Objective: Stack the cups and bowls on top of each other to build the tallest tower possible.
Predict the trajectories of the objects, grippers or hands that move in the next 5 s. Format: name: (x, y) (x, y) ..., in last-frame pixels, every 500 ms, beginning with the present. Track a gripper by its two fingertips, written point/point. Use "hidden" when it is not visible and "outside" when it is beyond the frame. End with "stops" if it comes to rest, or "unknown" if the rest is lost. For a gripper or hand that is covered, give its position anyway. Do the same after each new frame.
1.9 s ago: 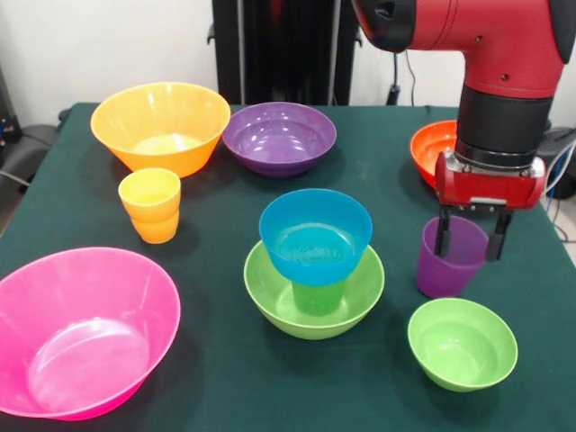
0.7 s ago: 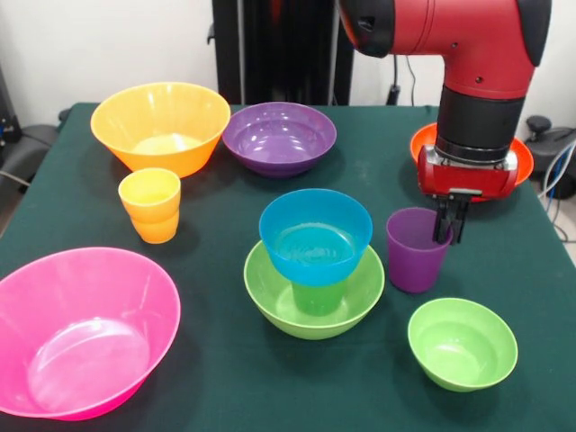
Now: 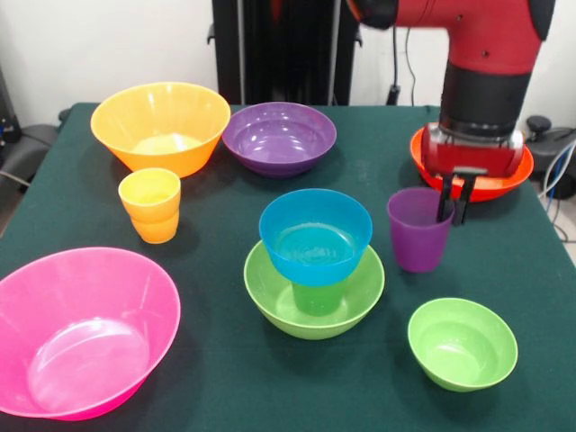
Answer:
purple cup: (420, 229) (443, 164) (441, 105) (392, 48) (369, 41) (370, 61) (356, 91) (327, 127) (307, 151) (306, 155) (309, 164)
gripper: (454, 225)/(454, 225) (482, 166)/(482, 166) (481, 102)/(481, 102) (430, 36)/(430, 36) (418, 25)/(418, 25) (438, 42)/(438, 42) (415, 77)/(415, 77) (375, 125)/(375, 125) (353, 151)/(353, 151) (352, 155)/(352, 155) (354, 166)/(354, 166)

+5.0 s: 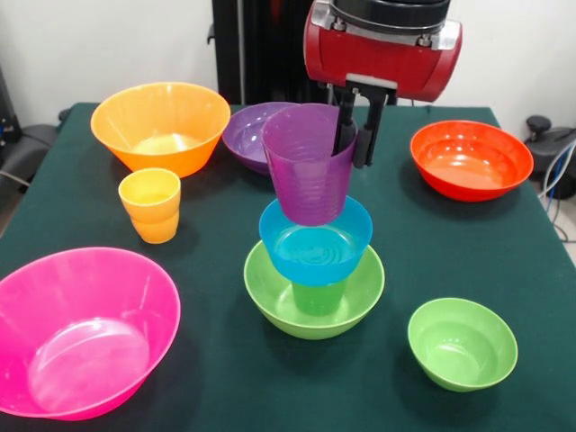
purple cup: (310, 163) (305, 169) (300, 181) (306, 178) (309, 181) (309, 186) (310, 191) (312, 196) (314, 199) (315, 202) (316, 208)
gripper: (354, 166)/(354, 166) (349, 172)/(349, 172) (342, 184)/(342, 184) (346, 181)/(346, 181) (348, 184)/(348, 184) (349, 189)/(349, 189) (350, 194)/(350, 194) (352, 199)/(352, 199) (353, 200)/(353, 200) (354, 205)/(354, 205) (356, 210)/(356, 210)

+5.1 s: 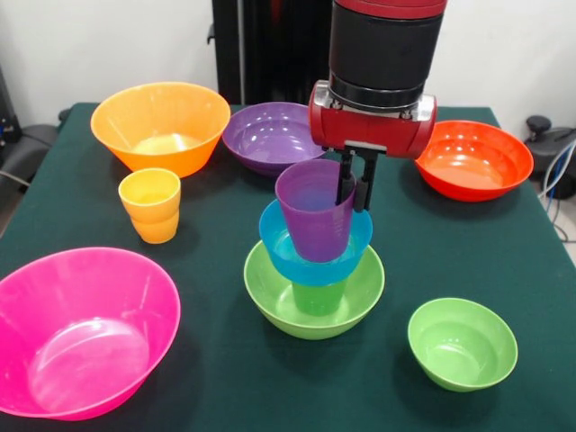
purple cup: (317, 209) (317, 210) (317, 213) (319, 219) (320, 218) (320, 218) (320, 218) (320, 217) (309, 214) (296, 210) (297, 205)
gripper: (356, 210)/(356, 210) (356, 211)/(356, 211) (356, 215)/(356, 215) (357, 222)/(357, 222) (358, 220)/(358, 220) (358, 220)/(358, 220) (358, 220)/(358, 220) (357, 219)/(357, 219) (345, 216)/(345, 216) (330, 212)/(330, 212) (334, 206)/(334, 206)

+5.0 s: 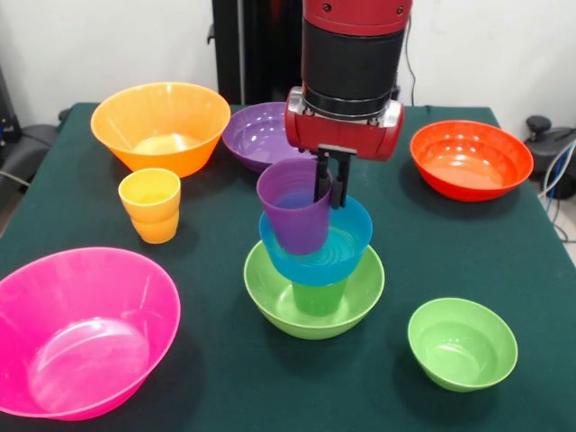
purple cup: (296, 205) (308, 203) (313, 204) (313, 205) (313, 205) (312, 208) (312, 212) (316, 213) stops
gripper: (332, 207)/(332, 207) (345, 204)/(345, 204) (350, 206)/(350, 206) (350, 206)/(350, 206) (350, 207)/(350, 207) (349, 209)/(349, 209) (348, 214)/(348, 214) (368, 219)/(329, 213) (368, 222)/(330, 216) (369, 209)/(328, 203) (370, 177)/(325, 170)

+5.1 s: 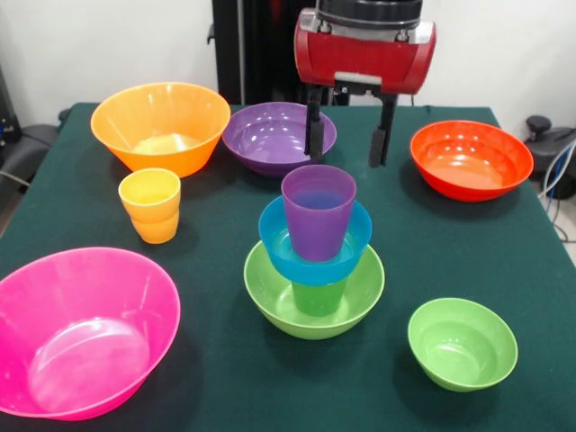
gripper: (372, 166)/(325, 159) (340, 157)/(293, 150) (303, 151)/(257, 144) (400, 143)/(352, 138) (525, 146)/(475, 145) (518, 210)/(471, 209) (478, 256)/(436, 253) (484, 273)/(443, 269) (499, 311)/(457, 307) (499, 332)/(456, 327) (527, 323)/(484, 319)

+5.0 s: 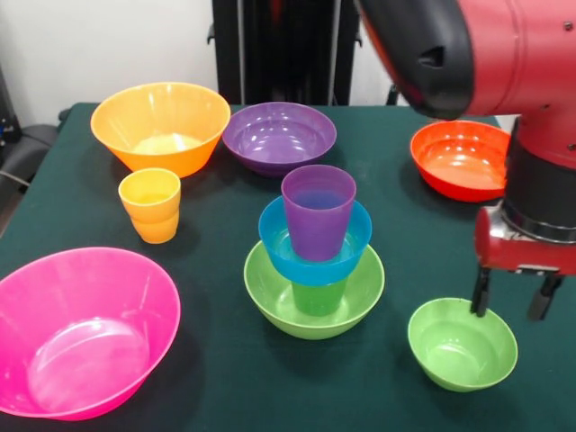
small green bowl: (463, 345) (463, 345) (453, 345) (450, 344) (454, 336) (457, 302) (482, 253) (553, 186) (559, 83) (500, 38) (358, 42)
gripper: (527, 323)/(484, 319) (551, 318)/(509, 314) (501, 357)/(463, 351) (489, 359)/(453, 353) (495, 350)/(495, 350) (507, 321)/(507, 321) (519, 269)/(519, 269) outside outside (534, 58)/(534, 58) (388, 69)/(388, 69)

